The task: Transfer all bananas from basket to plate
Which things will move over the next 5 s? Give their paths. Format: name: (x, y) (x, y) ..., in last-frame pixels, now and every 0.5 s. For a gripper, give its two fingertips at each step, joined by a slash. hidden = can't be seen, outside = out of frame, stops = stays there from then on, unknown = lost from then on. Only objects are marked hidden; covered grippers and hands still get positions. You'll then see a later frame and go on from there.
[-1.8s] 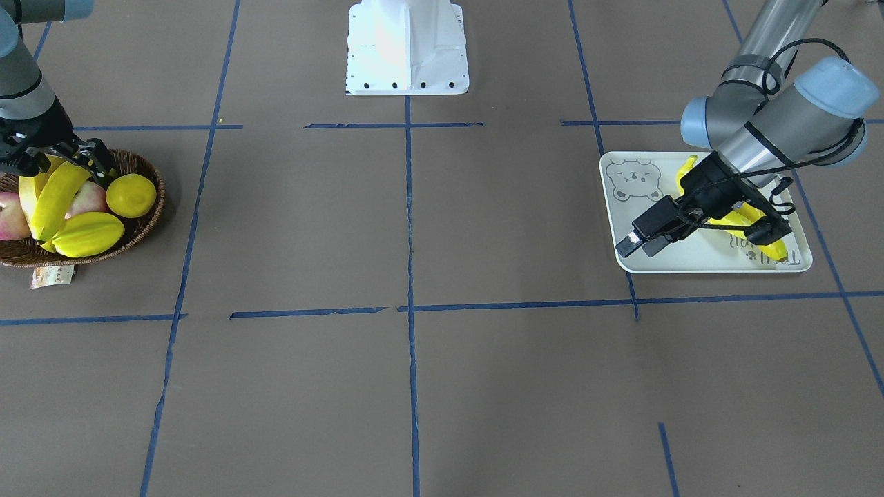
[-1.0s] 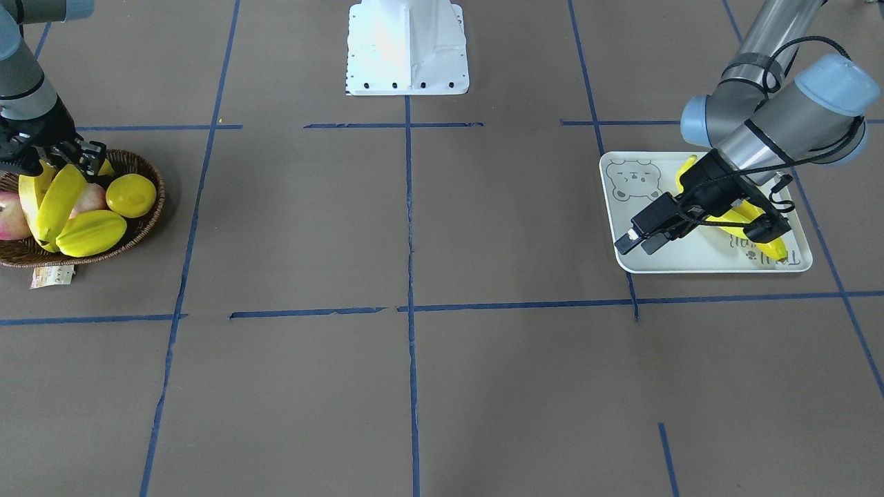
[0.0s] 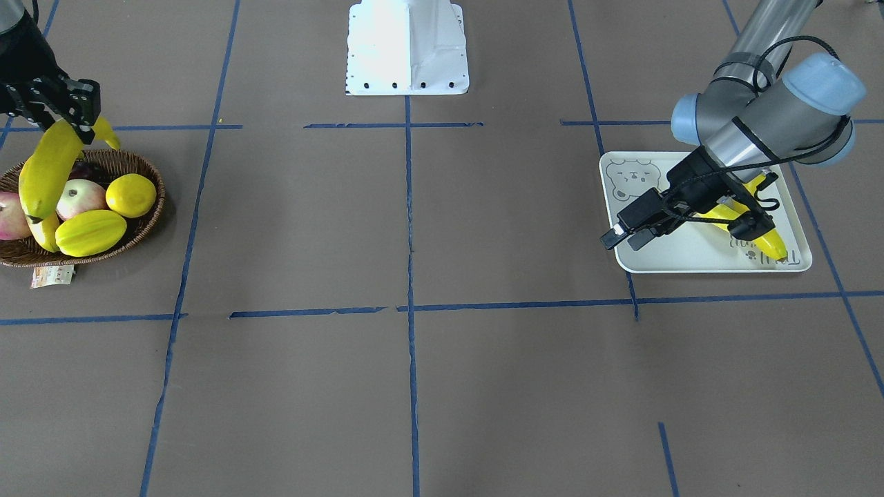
yellow banana: (53, 167) (171, 151) (289, 134) (346, 126) (379, 121) (387, 116) (392, 112) (401, 114) (428, 136) (465, 157) (537, 174)
robot's left gripper: (631, 247)/(606, 245) (575, 229)/(551, 227) (499, 196)/(477, 190) (448, 168)/(423, 158) (420, 147)/(393, 135) (402, 136)/(375, 123) (399, 129)/(377, 117) (398, 120)/(388, 114) (409, 138)/(399, 133) (473, 168)/(460, 167) (574, 189)/(560, 191)
robot's right gripper: (82, 139)/(54, 136) (194, 121)/(167, 124) (315, 103)/(290, 108) (373, 95)/(349, 102) (392, 94)/(369, 102) (402, 87)/(379, 96) (403, 86)/(380, 95) (417, 74)/(370, 92) (418, 56)/(364, 79) (376, 51)/(322, 75) (340, 75)/(285, 92)

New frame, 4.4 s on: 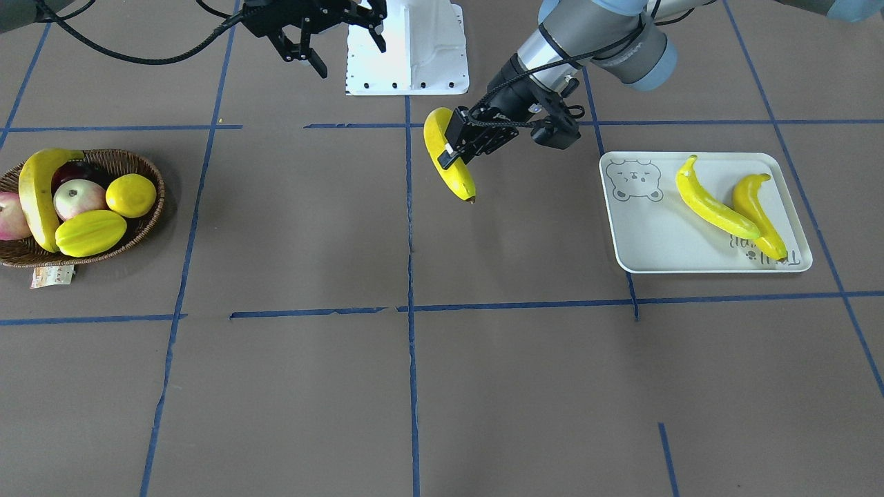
yellow banana: (449, 153) (520, 170) (592, 186) (654, 202) (677, 209) (700, 217) stops
robot's left gripper: (454, 166)/(442, 165) (549, 184)/(535, 185) (632, 201)/(619, 204) (661, 214)/(649, 219) (694, 226)/(681, 231) (715, 221)/(692, 230) (709, 199)/(670, 209) (679, 188)/(640, 197) (657, 187)/(619, 198) stops
robot's right gripper: (385, 50)/(331, 74) (349, 67)/(294, 86) (328, 88)/(273, 103) (328, 90)/(273, 104) (329, 89)/(274, 104) (328, 88)/(273, 103) (293, 99)/(238, 110) (205, 111)/(147, 120) (121, 128)/(68, 138) (51, 161)/(4, 166) (41, 164)/outside

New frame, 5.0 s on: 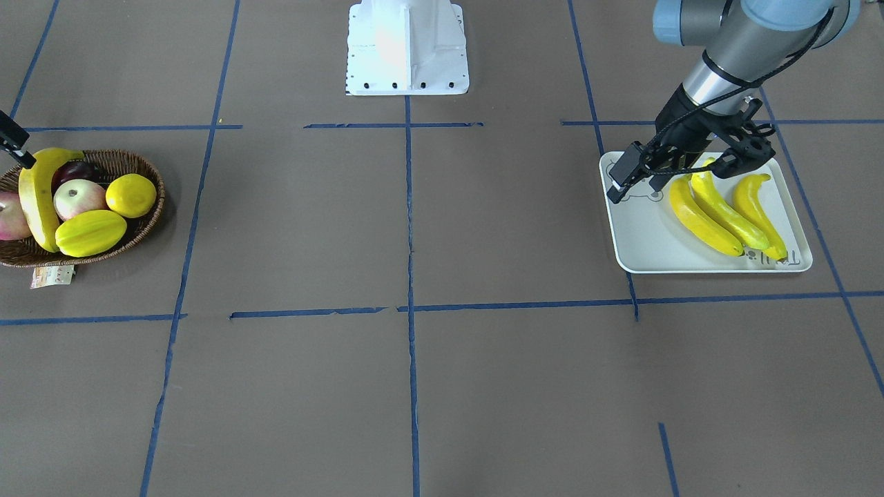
yellow banana: (39, 195) (39, 195) (34, 193) (17, 188) (4, 184) (81, 216) (159, 246) (260, 220) (361, 194) (394, 178) (401, 176)
robot's left gripper: (653, 189)/(614, 199) (653, 189)/(614, 199) (652, 188)/(613, 198) (652, 188)/(613, 197) (651, 186)/(612, 196) (646, 186)/(606, 195) (609, 182)/(568, 188) (544, 176)/(502, 176) (485, 185)/(448, 181) (449, 189)/(411, 183) (430, 187)/(391, 181)
robot's right gripper: (39, 164)/outside (61, 164)/(16, 165) (69, 160)/(28, 163) (57, 157)/(39, 159) (12, 147)/outside (28, 176)/(9, 180) (161, 203)/(137, 208) (323, 179)/(301, 185) (382, 154)/(359, 160) (401, 140)/(378, 147) (407, 133)/(384, 140)

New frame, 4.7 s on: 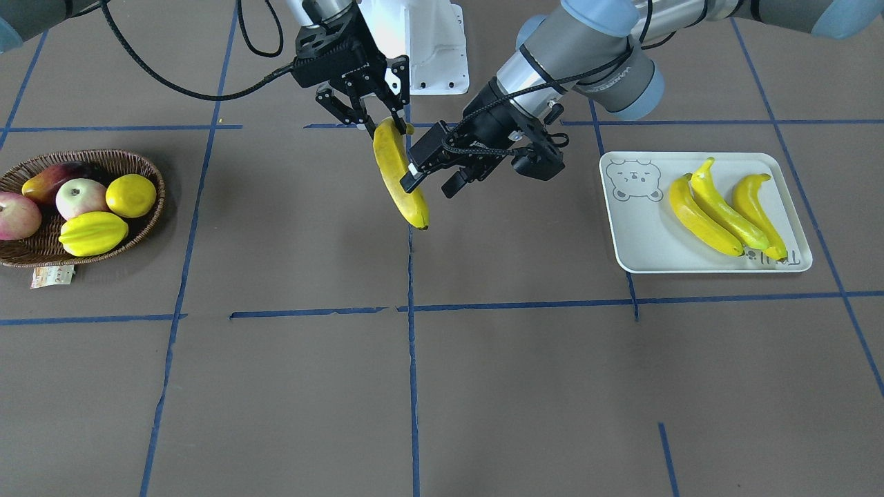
yellow banana: (399, 174) (401, 177) (404, 179) (406, 182) (453, 197) (506, 214) (561, 218) (618, 213) (653, 214) (653, 222) (653, 222)
robot's left gripper: (444, 194)/(406, 188) (422, 182)/(384, 175) (408, 182)/(383, 177) (407, 187)/(393, 184) (420, 197)/(407, 196) (490, 224)/(477, 226) (591, 220)/(577, 223) (647, 215)/(634, 219) (659, 218)/(643, 224) (686, 203)/(646, 215) (773, 200)/(726, 205)
robot's right gripper: (404, 136)/(381, 143) (407, 132)/(384, 140) (406, 131)/(383, 139) (412, 120)/(376, 133) (414, 97)/(360, 118) (393, 83)/(338, 104) (379, 90)/(324, 108) (374, 95)/(319, 112) (372, 96)/(317, 113) (354, 108)/(298, 123) (265, 145)/(205, 156)

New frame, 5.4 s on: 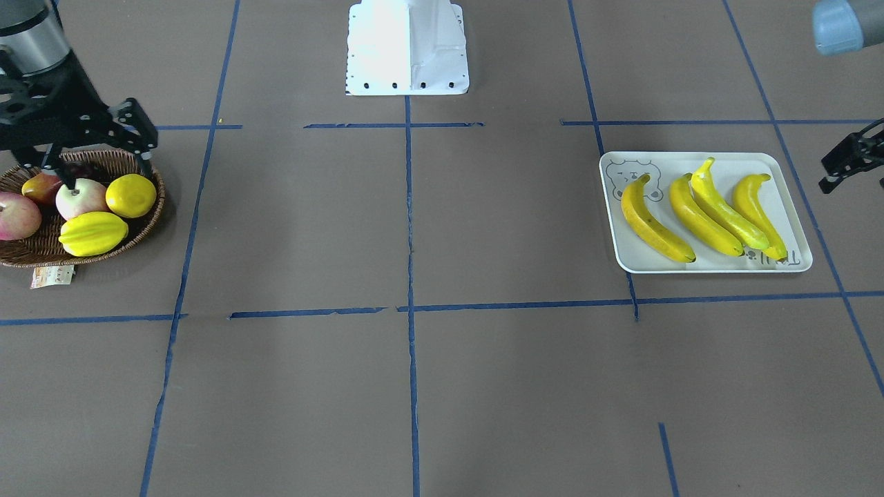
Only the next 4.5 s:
robot's left gripper: (874, 189)/(819, 191) outside outside outside outside stops
robot's right gripper: (158, 171)/(90, 182) (5, 195)/outside outside outside outside outside outside stops

